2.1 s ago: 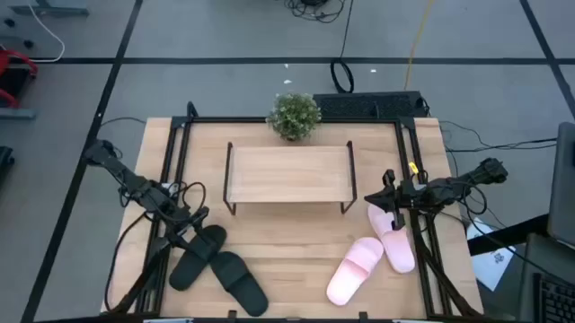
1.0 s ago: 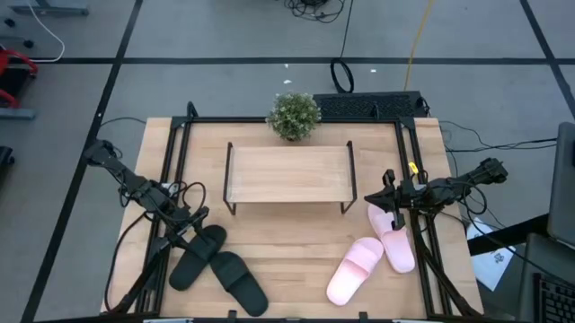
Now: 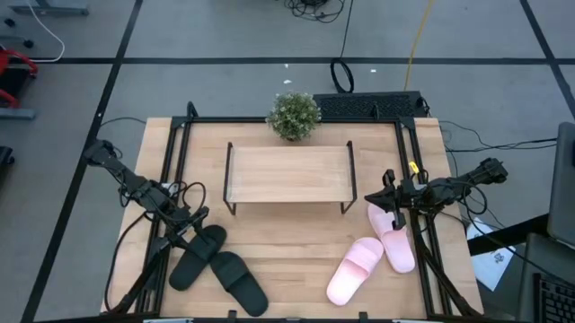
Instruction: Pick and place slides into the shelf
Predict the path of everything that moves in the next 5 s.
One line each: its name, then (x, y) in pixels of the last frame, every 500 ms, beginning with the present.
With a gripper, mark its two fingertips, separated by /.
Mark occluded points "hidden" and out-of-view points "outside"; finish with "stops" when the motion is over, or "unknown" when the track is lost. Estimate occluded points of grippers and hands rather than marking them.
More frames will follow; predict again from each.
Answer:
robot's left gripper: (207, 246)/(196, 255) (207, 246)/(196, 255) (219, 211)/(214, 222) (204, 187)/(196, 196) (198, 181)/(187, 187) (198, 180)/(189, 189) (202, 227)/(195, 234) (184, 258)/(186, 268) (178, 260)/(181, 272) (183, 251)/(182, 265) (192, 256)/(190, 269)
robot's right gripper: (366, 199)/(366, 199) (375, 173)/(375, 173) (391, 158)/(391, 158) (400, 152)/(400, 152) (404, 150)/(404, 150) (411, 152)/(411, 152) stops

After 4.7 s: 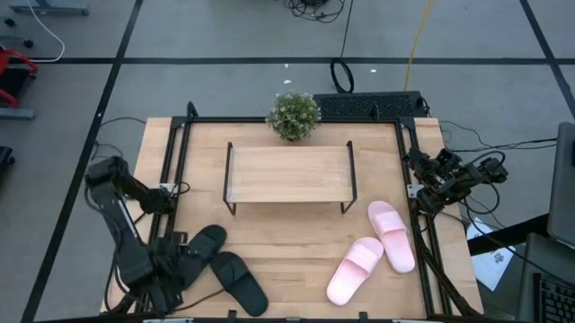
black slide sandal: (198, 257) (198, 257) (198, 257) (198, 257) (197, 257) (197, 256) (216, 235) (236, 214) (255, 193) (261, 175) (261, 160)
robot's left gripper: (187, 257)/(185, 270) (193, 255)/(191, 268) (193, 247)/(192, 258) (196, 241)/(195, 252) (202, 239)/(201, 249) (198, 241)/(197, 244) (178, 234)/(178, 235) (208, 223)/(208, 223) (255, 171)/(255, 171) (259, 136)/(259, 136) (255, 141)/(255, 141)

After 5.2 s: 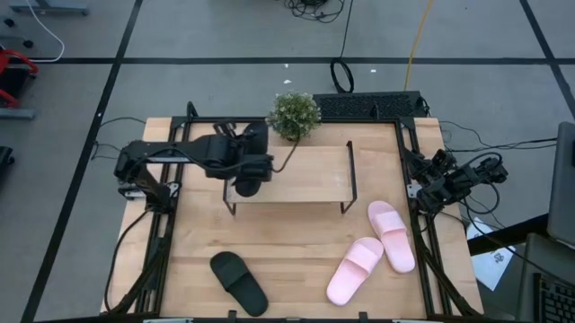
black slide sandal: (252, 160) (247, 162) (249, 169) (250, 170) (247, 172) (244, 172) (242, 172) (239, 172) stops
robot's left gripper: (245, 140)/(245, 140) (241, 145)/(241, 145) (243, 151)/(243, 151) (245, 152)/(245, 152) (241, 156)/(241, 156) (241, 155)/(241, 155) (241, 155)/(241, 155) (235, 158)/(235, 158) (235, 158)/(237, 163) (233, 157)/(237, 168) (234, 159)/(240, 173)

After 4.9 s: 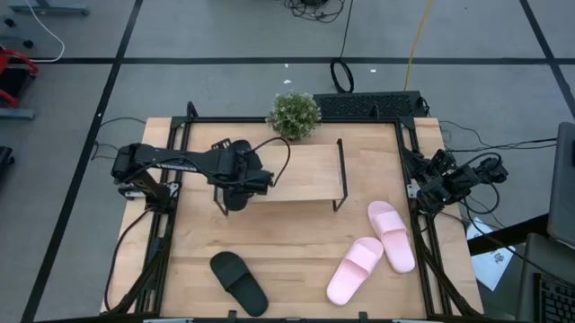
black slide sandal: (239, 284) (239, 284) (239, 284) (239, 284) (239, 284) (239, 284) (239, 283) (244, 285) (268, 300) (269, 214) (266, 158)
robot's left gripper: (233, 159)/(239, 173) (241, 181)/(246, 197) (221, 266)/(228, 282) (231, 290)/(242, 303) (228, 276)/(240, 287) (229, 275)/(240, 285) (222, 272)/(232, 282) (226, 274)/(226, 275) (259, 279)/(260, 279) (271, 195)/(271, 195) (252, 127)/(252, 127)

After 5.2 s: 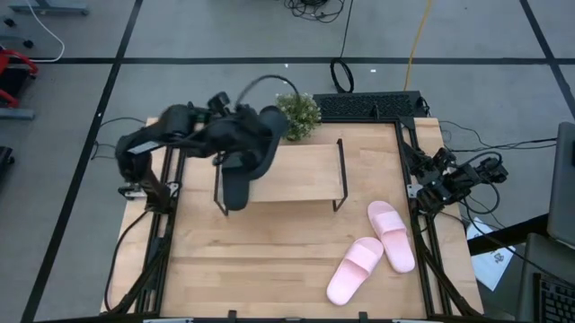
black slide sandal: (263, 144) (280, 148) (271, 165) (266, 173) stops
robot's left gripper: (255, 124)/(255, 124) (274, 130)/(274, 130) (265, 150)/(265, 150) (260, 156)/(260, 156) (260, 158)/(260, 158) (258, 161)/(258, 161) (256, 162)/(256, 162) stops

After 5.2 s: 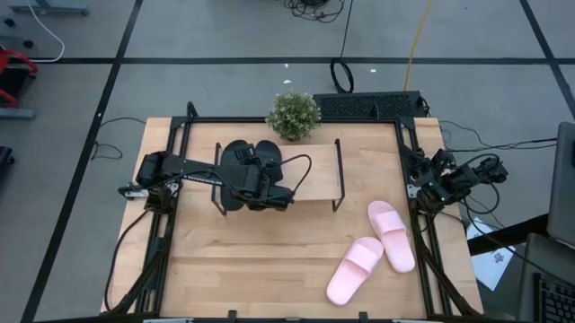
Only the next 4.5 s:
robot's left gripper: (254, 161)/(256, 166) (254, 166)/(256, 171) (257, 167)/(259, 172) (257, 169)/(258, 175) (256, 172)/(258, 177) (257, 169)/(258, 174) (257, 168)/(258, 173) (257, 168)/(259, 173) (256, 165)/(260, 176) (256, 166)/(261, 180)

